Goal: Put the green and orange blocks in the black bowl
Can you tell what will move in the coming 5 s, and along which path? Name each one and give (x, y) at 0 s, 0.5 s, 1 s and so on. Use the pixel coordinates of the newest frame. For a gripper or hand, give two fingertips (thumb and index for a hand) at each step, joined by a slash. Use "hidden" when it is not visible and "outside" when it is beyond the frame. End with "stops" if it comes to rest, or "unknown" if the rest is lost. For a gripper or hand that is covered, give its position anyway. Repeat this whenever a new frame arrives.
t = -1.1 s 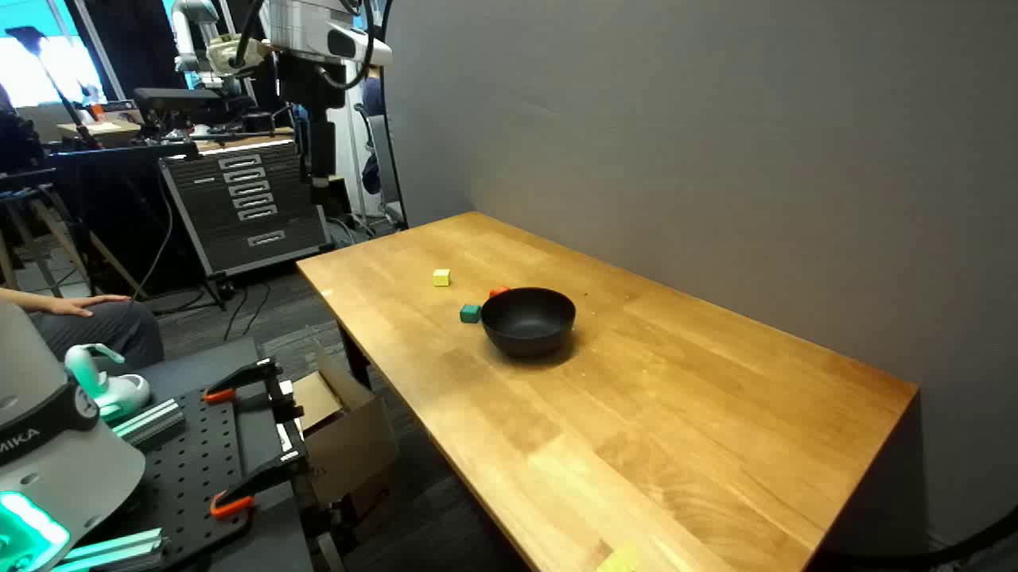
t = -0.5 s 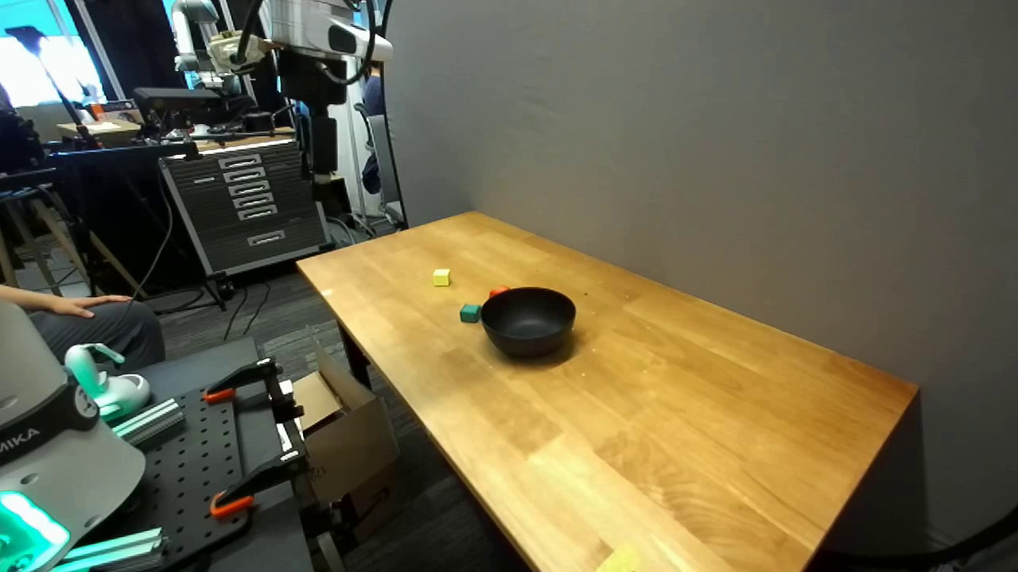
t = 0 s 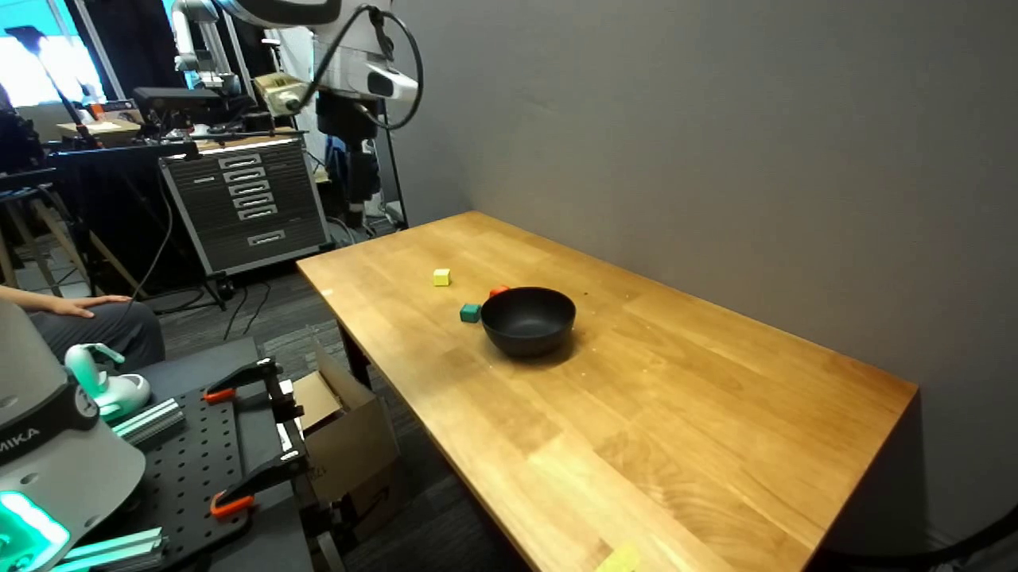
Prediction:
green block: (469, 313) (469, 313) (469, 313) (469, 313) (469, 313) (469, 313) (467, 314) (467, 313) (482, 298) (503, 275) (522, 303)
gripper: (355, 226)/(339, 207) (408, 261)/(386, 242) (443, 292)/(417, 273) (469, 304)/(442, 285) (485, 309)/(458, 291) (486, 315)/(459, 297) (481, 315)/(465, 303) (479, 313)/(468, 305) (485, 291)/(474, 283) (508, 259)/(497, 254) (538, 285)/(526, 279)

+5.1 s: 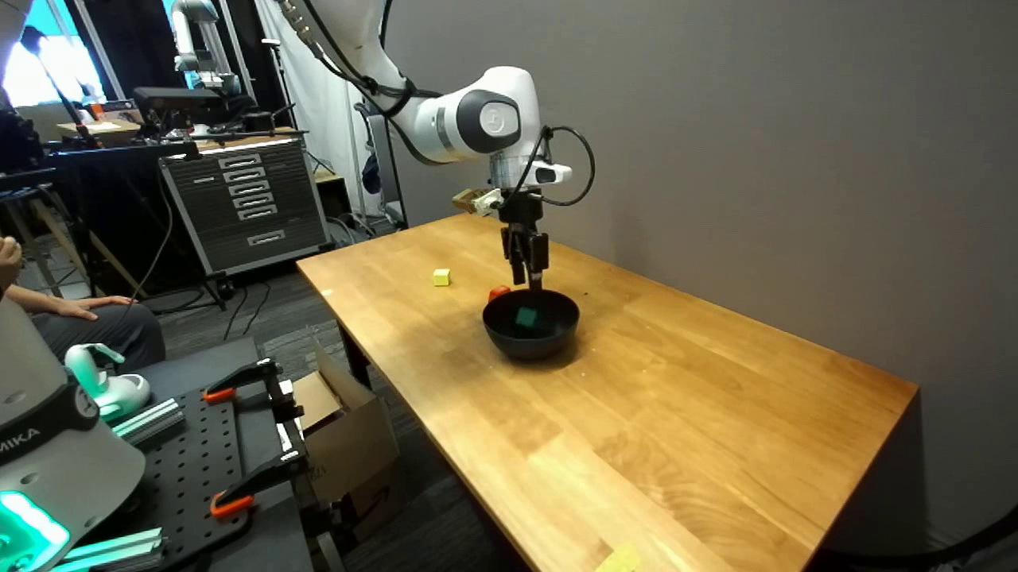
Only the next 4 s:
orange block: (499, 296) (499, 296) (499, 296) (500, 296) (508, 293) (530, 281) (542, 289) (535, 332) (536, 338)
human hand on the right: (3, 240)/(14, 245) (14, 209)/(34, 221) (27, 215)/(50, 224) (27, 228)/(46, 236) (2, 218)/(19, 222) outside outside outside outside
gripper: (536, 292)/(520, 284) (513, 274)/(492, 261) (509, 283)/(486, 267) (512, 306)/(491, 290) (512, 300)/(501, 292) (534, 261)/(523, 256) (557, 291)/(551, 286) (523, 300)/(519, 288) (466, 255)/(457, 233)

